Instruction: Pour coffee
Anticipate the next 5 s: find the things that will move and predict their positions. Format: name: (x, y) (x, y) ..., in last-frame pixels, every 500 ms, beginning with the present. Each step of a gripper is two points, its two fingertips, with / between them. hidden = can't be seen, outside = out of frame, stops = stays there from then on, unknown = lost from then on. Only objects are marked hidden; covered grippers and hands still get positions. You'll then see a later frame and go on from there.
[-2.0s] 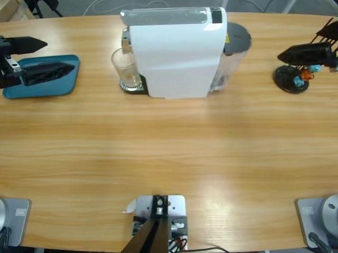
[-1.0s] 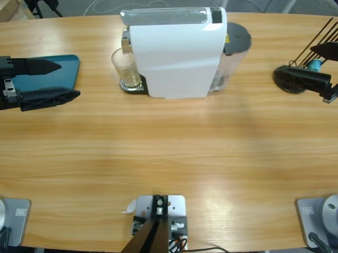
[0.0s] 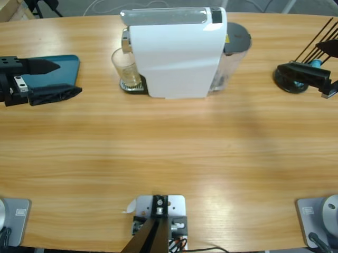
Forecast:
robot's left gripper: (40, 59)/(58, 81) (40, 60)/(58, 82) (42, 64)/(61, 89) (37, 62)/(57, 85) (37, 62)/(57, 84) (41, 71)/(62, 92) (3, 61)/(23, 97) (46, 46)/(61, 79) (75, 35)/(88, 63) (86, 39)/(97, 65) (96, 44)/(106, 67)
robot's right gripper: (282, 67)/(320, 46) (283, 68)/(321, 48) (282, 68)/(321, 47) (283, 69)/(321, 48) (281, 73)/(319, 52) (281, 75)/(318, 51) (272, 89)/(305, 64) (270, 92)/(302, 67) (267, 94)/(298, 69) (264, 96)/(294, 72) (261, 98)/(290, 74)

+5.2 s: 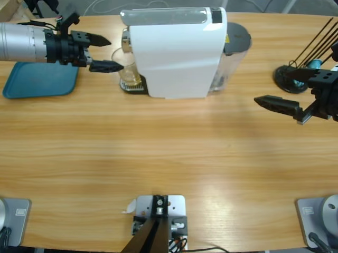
clear glass cup: (126, 67) (126, 67) (126, 67) (126, 67) (124, 68) (117, 70) (86, 69) (53, 65) (37, 62) (43, 62) (42, 63)
robot's left gripper: (99, 38)/(109, 61) (107, 40)/(117, 63) (110, 44)/(119, 66) (114, 44)/(123, 63) (123, 55)/(123, 55) (113, 57)/(113, 57) (58, 53)/(58, 53) (3, 48)/(3, 48) (30, 52)/(30, 52) (22, 57)/(48, 57) outside/(6, 35)
robot's right gripper: (261, 98)/(290, 74) (260, 98)/(290, 74) (258, 99)/(288, 75) (256, 99)/(286, 75) (254, 101)/(282, 77) (254, 101)/(282, 77) (254, 101)/(282, 77) (254, 102)/(282, 78) (257, 112)/(284, 87) stops

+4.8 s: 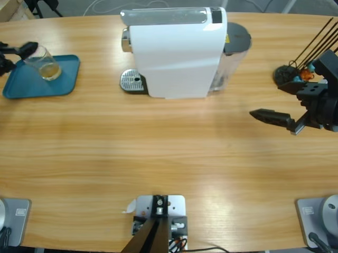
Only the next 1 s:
robot's left gripper: (2, 47)/(31, 47) outside (5, 91)/(22, 107)
robot's right gripper: (257, 112)/(284, 88) (261, 105)/(289, 80) (264, 100)/(293, 75)

